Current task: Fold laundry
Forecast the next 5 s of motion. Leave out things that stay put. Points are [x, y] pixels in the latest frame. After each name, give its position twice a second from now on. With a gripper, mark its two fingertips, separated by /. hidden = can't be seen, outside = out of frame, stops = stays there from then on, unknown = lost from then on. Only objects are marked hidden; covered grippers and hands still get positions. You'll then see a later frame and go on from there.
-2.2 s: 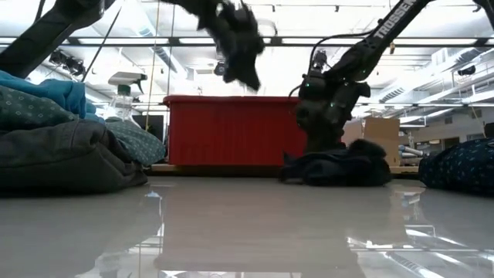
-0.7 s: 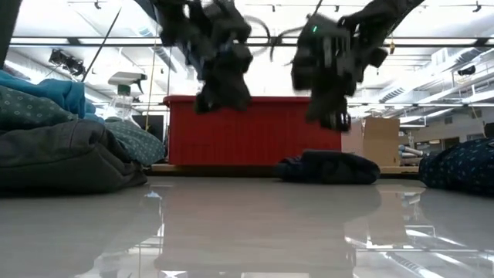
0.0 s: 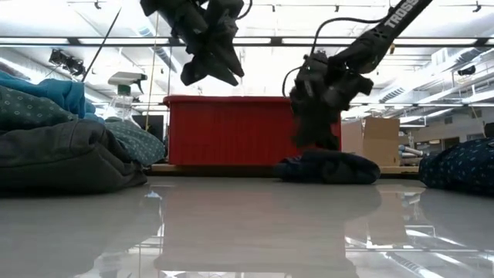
navy drawstring shorts: [328, 168] [335, 168] [317, 157] [303, 161] [288, 165] [277, 166] [270, 163] [255, 99] [244, 158] [242, 166] [239, 168]
robot's left gripper: [237, 85]/[242, 77] [224, 61]/[230, 54] [214, 49]/[219, 42] [225, 69]/[230, 60] [227, 132]/[229, 127] [244, 181]/[249, 179] [249, 146]/[250, 146] outside [240, 111]/[246, 107] [251, 100]/[259, 93] [251, 98]/[254, 92]
robot's right gripper: [290, 136]/[293, 144] [315, 176]/[318, 177] [293, 127]/[293, 127] [276, 119]/[278, 123] [284, 126]/[287, 132] [284, 126]/[287, 131] [284, 118]/[286, 123] [302, 52]/[302, 58] [324, 62]/[324, 68] [301, 126]/[308, 143] [279, 160]/[289, 183]

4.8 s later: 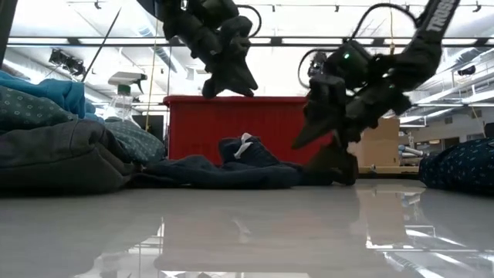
navy drawstring shorts: [241, 168] [235, 169] [314, 167] [353, 168] [361, 167] [359, 162] [361, 150] [324, 126] [302, 112] [300, 111] [292, 107]
robot's left gripper: [252, 95]/[256, 89] [244, 105]/[247, 101] [239, 107]/[240, 102] [270, 149]/[272, 144] [288, 160]/[291, 151] [293, 159]/[297, 155] [293, 114]/[293, 114] [267, 23]/[267, 23] [253, 71]/[260, 60] [272, 94]/[286, 76] [279, 110]/[301, 101]
robot's right gripper: [292, 147]/[301, 171] [273, 169]/[275, 175] [383, 146]/[382, 147] [405, 150]/[405, 150] [413, 152]/[412, 152] [374, 137]/[374, 137] [368, 121]/[368, 121] [329, 46]/[329, 46] [310, 33]/[310, 33] [304, 33]/[304, 33] [294, 33]/[295, 33]

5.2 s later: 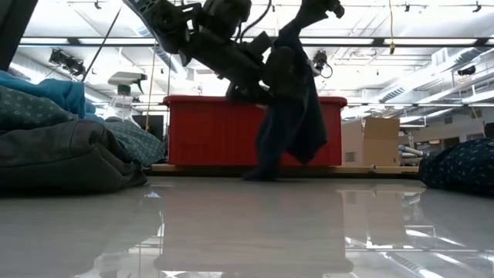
navy drawstring shorts: [292, 107] [277, 102] [263, 117] [265, 164] [266, 175] [297, 176] [309, 178] [314, 180] [321, 183] [324, 184] [324, 174]
robot's left gripper: [279, 104]/[300, 97] [267, 40]/[267, 40] [236, 7]/[236, 5] [203, 158]/[207, 157] [180, 170]/[187, 169] [225, 136]/[231, 132] [208, 146]/[213, 144] [222, 133]/[213, 133] [223, 146]/[214, 146] [222, 170]/[208, 172] [215, 197]/[214, 197]
robot's right gripper: [292, 31]/[293, 31] [316, 63]/[317, 63] [344, 37]/[344, 38] [303, 141]/[305, 142] [331, 157]/[335, 162] [383, 165]/[382, 161] [311, 125]/[311, 130] [285, 178]/[283, 182] [374, 176]/[374, 180] [417, 156]/[402, 171] [438, 196]/[436, 197]

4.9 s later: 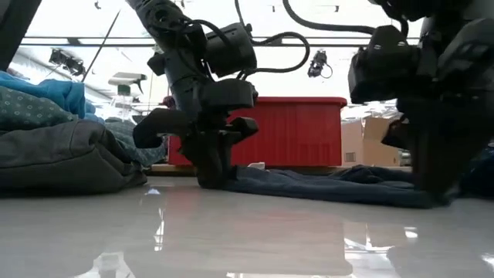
navy drawstring shorts: [326, 184] [318, 134] [314, 171] [292, 175] [292, 175] [292, 175] [332, 178] [304, 178] [279, 176] [207, 183] [207, 183]
robot's left gripper: [219, 206]/[214, 207] [167, 102]/[166, 101] [240, 142]/[240, 142] [233, 152]/[234, 149] [227, 133]/[236, 123] [172, 147]/[193, 133] [177, 151]/[197, 140] [186, 164]/[205, 153] [198, 170]/[212, 169] [213, 146]/[227, 139] [202, 164]/[217, 153]
robot's right gripper: [436, 216]/[431, 217] [407, 34]/[407, 35] [394, 160]/[395, 161] [344, 148]/[353, 156] [285, 138]/[287, 144] [267, 181]/[266, 185] [309, 179]/[312, 182] [273, 135]/[279, 146] [278, 180]/[282, 182] [268, 135]/[273, 143] [301, 148]/[312, 163]

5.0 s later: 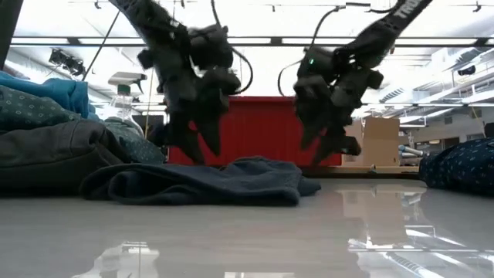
navy drawstring shorts: [207, 183] [221, 182] [239, 170] [269, 129] [283, 142] [290, 157] [271, 168] [265, 170] [263, 170] [256, 172] [232, 172]
robot's left gripper: [202, 164]/[217, 153] [219, 178]/[232, 165] [256, 175]/[256, 175] [266, 49]/[266, 49] [261, 115]/[261, 115] [257, 134]/[258, 133] [249, 137]/[253, 132] [221, 141]/[235, 129] [237, 147]/[247, 141] [206, 174]/[214, 173] [210, 134]/[218, 131]
robot's right gripper: [301, 148]/[312, 163] [283, 164]/[305, 186] [295, 182]/[296, 183] [287, 53]/[287, 54] [321, 118]/[321, 118] [318, 146]/[318, 147] [303, 144]/[311, 159] [289, 95]/[287, 120] [287, 160]/[290, 177] [264, 124]/[260, 129] [245, 173]/[244, 177]

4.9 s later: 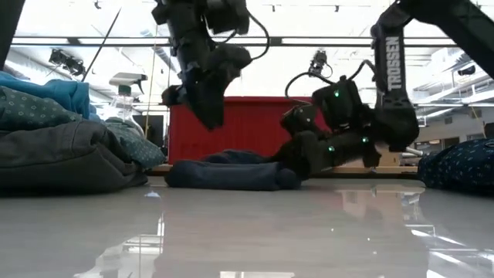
navy drawstring shorts: [232, 171] [229, 173] [226, 174] [227, 174] [222, 173] [221, 172] [212, 172] [214, 172] [222, 167] [223, 170] [244, 172]
robot's left gripper: [213, 131]/[221, 127] [221, 162]/[227, 163] [223, 163]/[229, 163] [219, 160]/[224, 159] [219, 156]/[226, 154] [217, 136]/[231, 127] [190, 180]/[212, 169] [200, 184]/[223, 171] [205, 169]/[227, 153] [175, 155]/[194, 141] [194, 189]/[214, 174]
robot's right gripper: [248, 175]/[247, 177] [240, 117]/[239, 125] [242, 173]/[240, 176] [239, 169]/[239, 173] [289, 177]/[288, 180] [287, 147]/[294, 162] [279, 161]/[291, 177] [236, 169]/[246, 183] [249, 159]/[252, 163] [302, 145]/[317, 159] [261, 166]/[288, 194]

